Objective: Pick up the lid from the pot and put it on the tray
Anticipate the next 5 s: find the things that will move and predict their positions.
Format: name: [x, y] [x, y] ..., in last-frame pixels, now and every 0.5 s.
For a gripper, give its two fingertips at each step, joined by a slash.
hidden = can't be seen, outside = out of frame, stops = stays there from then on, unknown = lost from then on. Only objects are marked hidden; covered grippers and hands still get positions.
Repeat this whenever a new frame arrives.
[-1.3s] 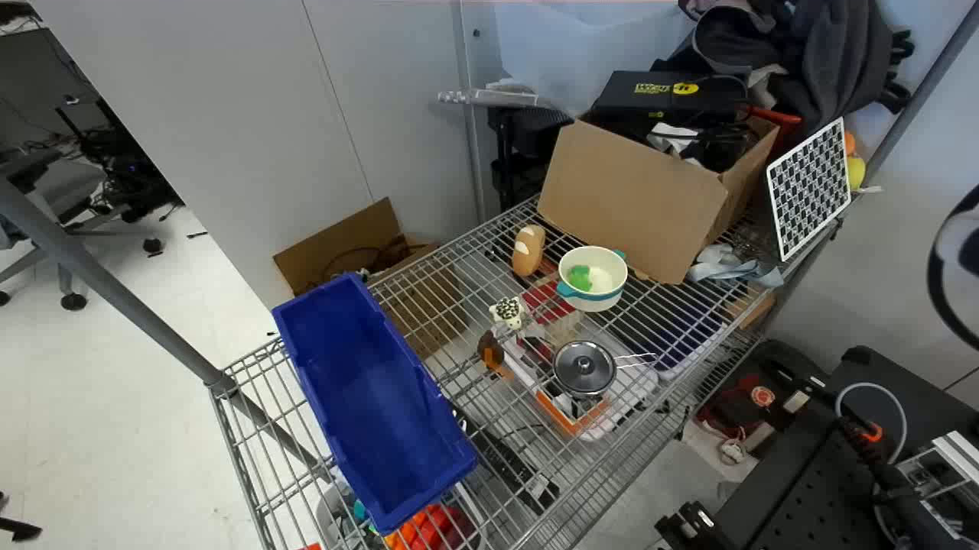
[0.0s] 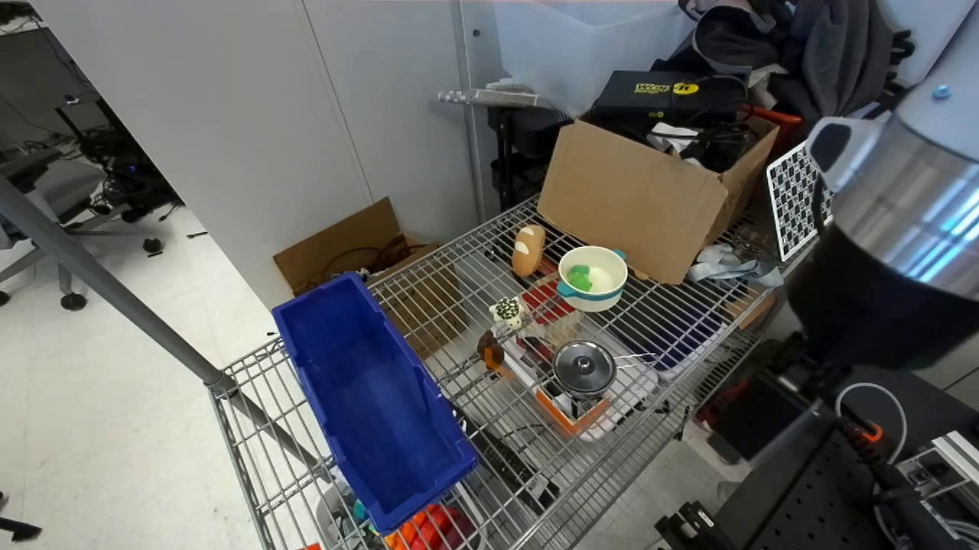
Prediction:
silver pot lid: [583, 367] [583, 367] [583, 367] [583, 367] [583, 367] [583, 367] [581, 367] [581, 360] [585, 336] [633, 302] [681, 317]
gripper: [787, 387]/[727, 447] [677, 337]/[613, 364] [649, 329]/[590, 347] [637, 328]/[581, 343] [625, 342]/[571, 356] [607, 351]/[555, 365] [592, 358]/[558, 365] [579, 359]/[568, 361] [586, 333]/[574, 334] [641, 297]/[629, 297] [692, 314]/[680, 313]

